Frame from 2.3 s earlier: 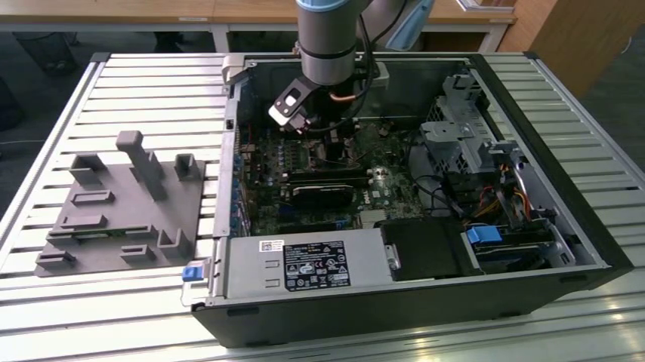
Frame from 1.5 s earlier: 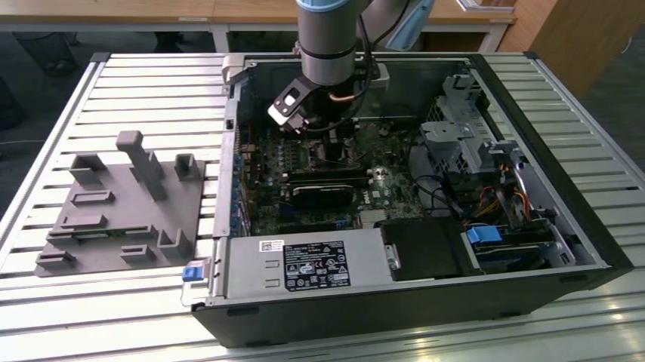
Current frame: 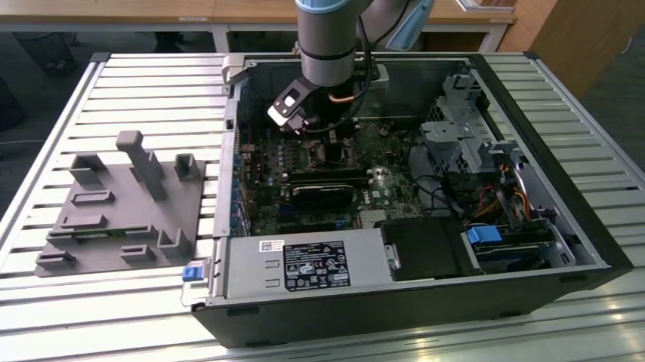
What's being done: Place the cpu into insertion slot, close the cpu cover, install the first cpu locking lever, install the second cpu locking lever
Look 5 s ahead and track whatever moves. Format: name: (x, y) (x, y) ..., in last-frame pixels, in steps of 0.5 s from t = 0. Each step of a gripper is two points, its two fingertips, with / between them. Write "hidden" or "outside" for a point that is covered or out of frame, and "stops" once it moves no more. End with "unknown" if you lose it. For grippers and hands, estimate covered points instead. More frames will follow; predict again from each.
gripper: (332, 171)/(329, 150) (332, 171)/(329, 150) (332, 169)/(329, 148) (332, 165)/(329, 147) (332, 162)/(330, 150) (331, 157)/(331, 154) (331, 155)/(331, 155) stops

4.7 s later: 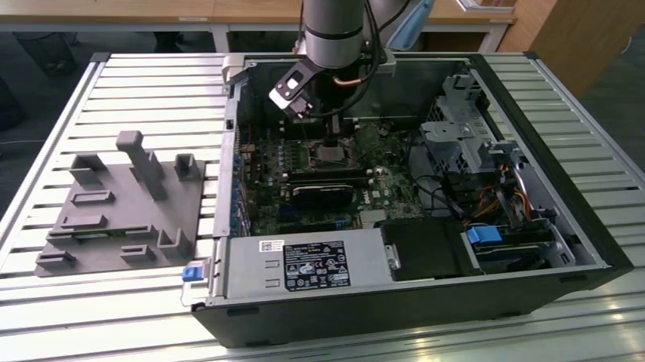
gripper: (331, 152)/(331, 151) (332, 150)/(332, 150) (332, 148)/(332, 148) (332, 147)/(332, 147) (332, 145)/(332, 145) (332, 143)/(332, 143) (332, 144)/(332, 144) (332, 145)/(332, 145) (333, 139)/(333, 138) (336, 138)/(336, 138) (341, 138)/(341, 138)

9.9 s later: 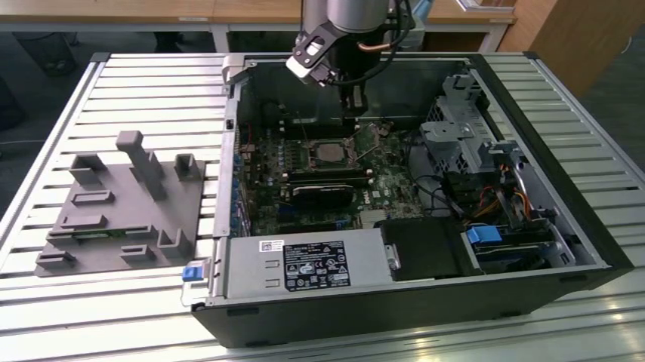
gripper: (348, 133)/(348, 133) (349, 133)/(348, 132) (350, 133)/(350, 132) (353, 133)/(353, 132) (358, 133)/(358, 132) (361, 133)/(361, 133) (367, 134)/(367, 134) (370, 135)/(370, 134) (373, 135)/(373, 135) (377, 134)/(377, 134) (380, 134)/(380, 133)

